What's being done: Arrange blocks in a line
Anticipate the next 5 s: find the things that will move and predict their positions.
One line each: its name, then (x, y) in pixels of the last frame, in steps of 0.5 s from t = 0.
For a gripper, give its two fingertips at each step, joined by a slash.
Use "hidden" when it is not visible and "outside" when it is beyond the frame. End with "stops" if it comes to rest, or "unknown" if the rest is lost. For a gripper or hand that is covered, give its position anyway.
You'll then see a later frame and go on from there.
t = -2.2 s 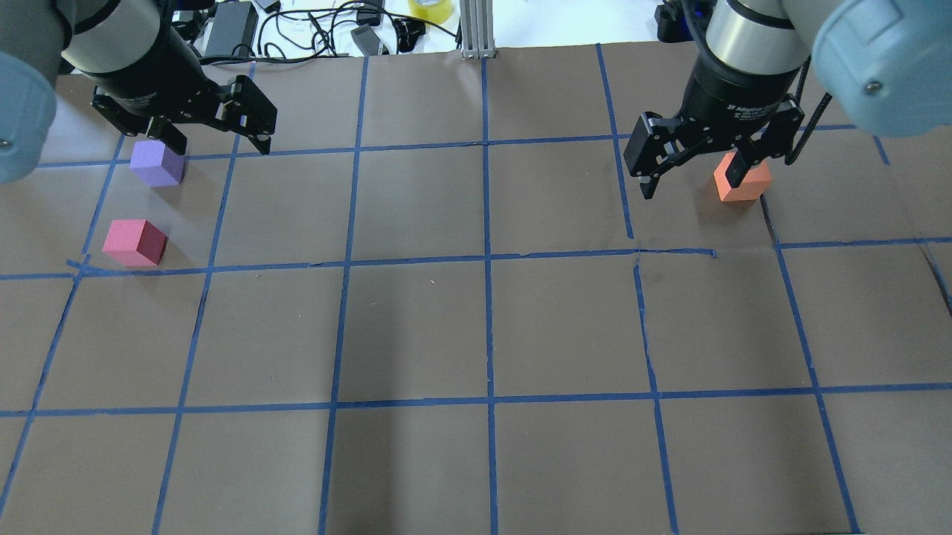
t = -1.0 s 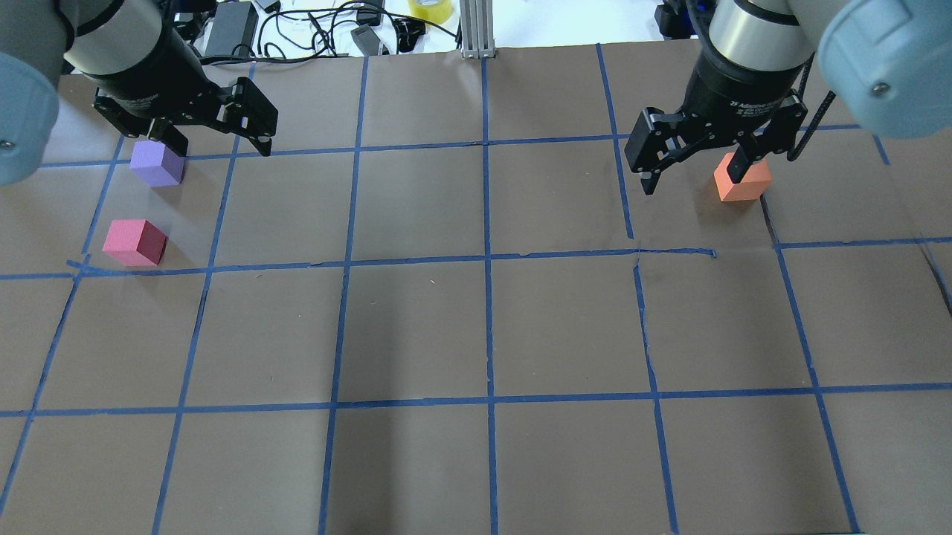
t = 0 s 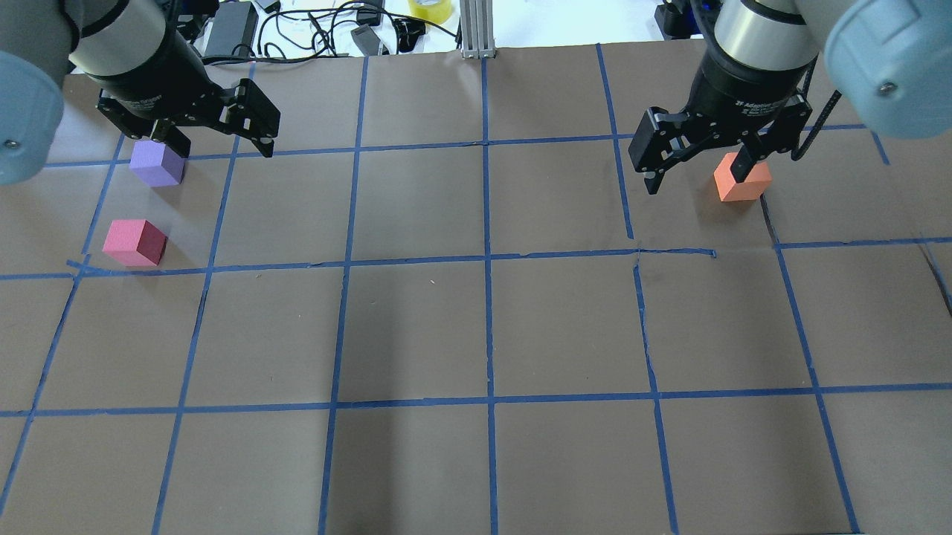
orange block: (742, 177) (742, 177) (742, 177) (742, 177) (742, 177) (742, 177) (742, 177) (742, 169) (741, 157) (683, 153) (600, 158)
robot's right gripper: (655, 185)/(734, 176) (725, 155)/(805, 153) (764, 143)/(837, 146) (761, 139)/(825, 136) (736, 141)/(791, 133) (722, 154)/(771, 144) (724, 168)/(772, 159) (721, 173)/(765, 168) (728, 155)/(759, 153) (662, 145)/(695, 145) (568, 153)/(601, 154)

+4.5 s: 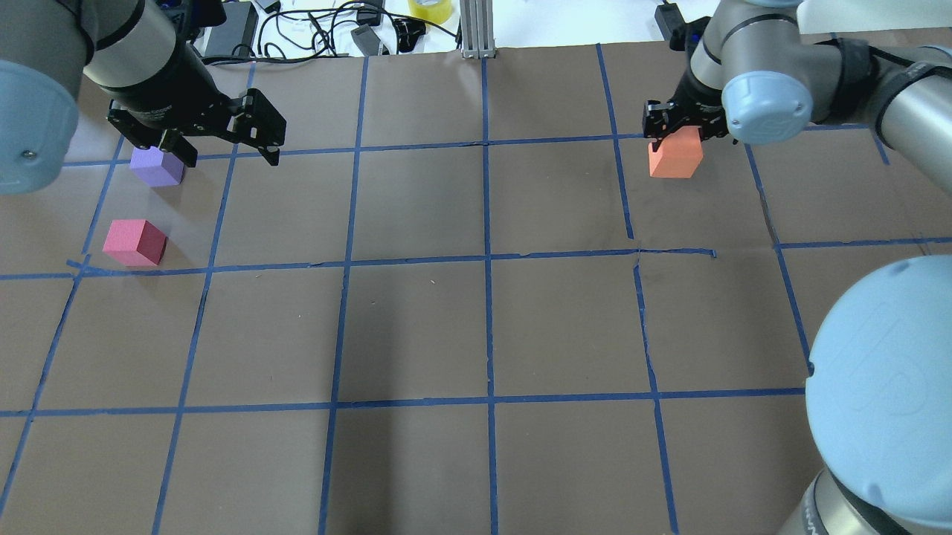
orange block: (675, 153) (594, 158) (516, 164) (481, 170) (469, 173) stops
robot's left gripper: (199, 161)/(274, 159) (199, 161)/(274, 159) (200, 161)/(275, 159) (200, 162)/(274, 160) (200, 162)/(275, 160) (200, 162)/(275, 160) (199, 163)/(274, 161) (202, 164)/(277, 163) (185, 173)/(262, 174) (184, 174)/(261, 176) (176, 124)/(254, 125)
robot's right gripper: (654, 146)/(688, 146) (562, 153)/(594, 154) (501, 159)/(532, 157) (462, 167)/(492, 166) (456, 168)/(486, 168) (453, 167)/(490, 166) (446, 153)/(495, 153) (488, 110)/(544, 106) (597, 85)/(662, 76) (634, 90)/(701, 80) (643, 127)/(713, 117)

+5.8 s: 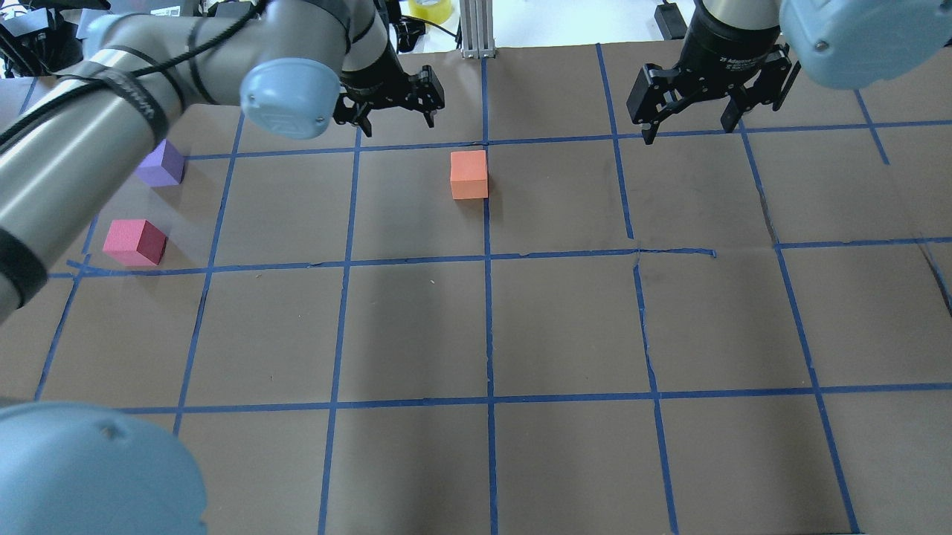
orange block: (469, 174) (469, 174) (469, 174) (470, 170) (387, 142) (268, 134) (186, 136) (141, 150) (124, 162) (129, 175) (134, 187)
robot's left gripper: (370, 130)/(427, 121) (432, 162)/(482, 150) (450, 176)/(496, 165) (456, 172)/(484, 166) (379, 133)/(409, 128) (245, 120)/(277, 117) (156, 140)/(187, 138) (122, 151)/(152, 151) (117, 163)/(145, 163) (122, 175)/(150, 174) (129, 189)/(157, 187)
robot's right gripper: (650, 138)/(723, 128) (651, 150)/(725, 140) (654, 168)/(729, 158) (654, 173)/(730, 163) (656, 166)/(732, 156) (655, 156)/(731, 145) stops

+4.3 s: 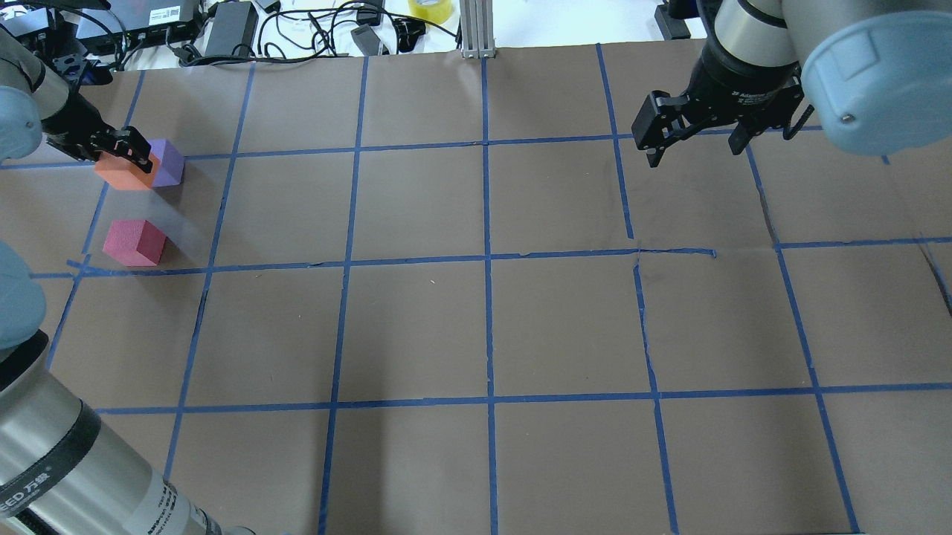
orange block: (128, 168) (131, 183) (138, 190) (141, 193) (141, 194) (142, 196) stops
robot's left gripper: (120, 169)/(148, 168) (122, 182)/(150, 181) (133, 192)/(161, 190) (134, 194)/(161, 193) (134, 196)/(161, 195) (134, 196)/(162, 195) (134, 197)/(163, 196) (121, 193)/(166, 191) (118, 175)/(167, 173) (134, 139)/(195, 137) (217, 124)/(288, 126)

